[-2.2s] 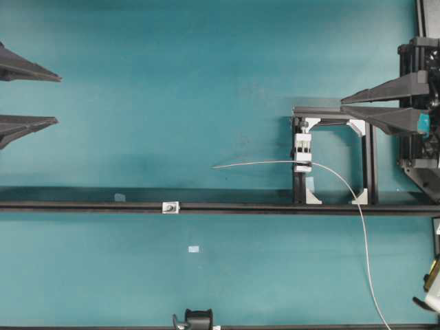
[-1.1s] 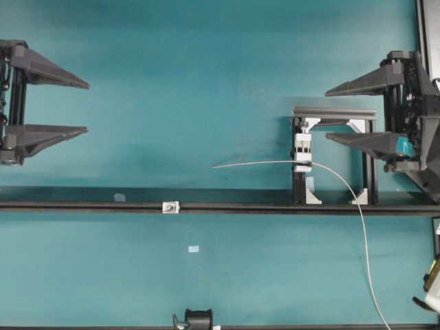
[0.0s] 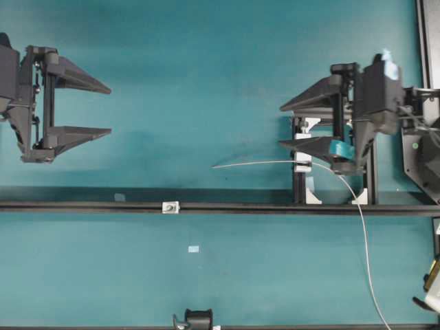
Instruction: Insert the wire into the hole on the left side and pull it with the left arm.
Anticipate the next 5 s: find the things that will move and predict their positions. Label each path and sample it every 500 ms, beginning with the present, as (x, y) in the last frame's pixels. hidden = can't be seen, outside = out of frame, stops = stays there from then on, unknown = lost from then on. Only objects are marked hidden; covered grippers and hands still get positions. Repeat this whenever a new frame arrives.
robot's right gripper: (295, 125) (274, 132) (266, 138) (258, 149) (253, 152) (252, 153) (252, 154) (252, 155) (252, 154) (258, 148) (271, 141)

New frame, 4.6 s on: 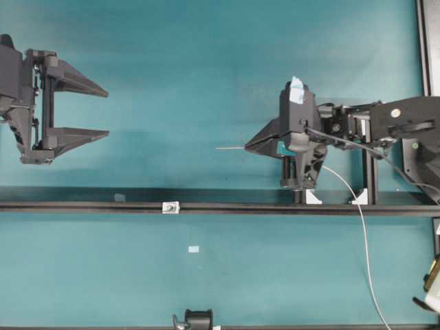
thin white wire: (349, 187) (343, 190) (336, 199) (327, 218) (318, 224) (308, 231) (300, 236) (299, 236) (293, 238) (287, 239) (282, 240)
robot's left gripper: (96, 114) (96, 114) (99, 128) (105, 155) (130, 182) (137, 187) (141, 191) (141, 195) stops
robot's right gripper: (260, 146) (273, 140) (283, 167) (268, 191) (252, 209) (250, 206) (240, 209) (238, 210) (231, 213) (226, 211) (222, 210)

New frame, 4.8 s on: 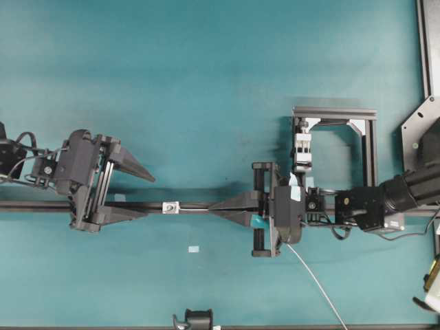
thin white wire: (283, 240) (280, 240) (276, 240) (272, 240) (267, 240) (261, 241) stops
robot's left gripper: (142, 195) (142, 195) (142, 195) (142, 195) (143, 196) (143, 195) (147, 199) (148, 201) (148, 202) (152, 203) (151, 205)
robot's right gripper: (224, 211) (220, 209) (214, 210) (210, 209) (203, 209) (196, 209) stops

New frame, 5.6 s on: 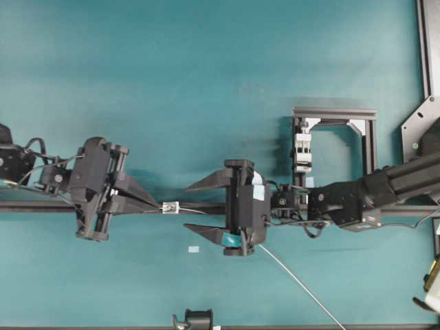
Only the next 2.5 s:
thin white wire: (256, 242) (241, 233) (239, 232) (236, 232) (236, 235) (235, 238)
robot's left gripper: (147, 205) (112, 203) (84, 199) (83, 199) (82, 195) (84, 180)
robot's right gripper: (197, 209) (203, 207) (204, 207) (204, 207) (204, 207) (218, 197)

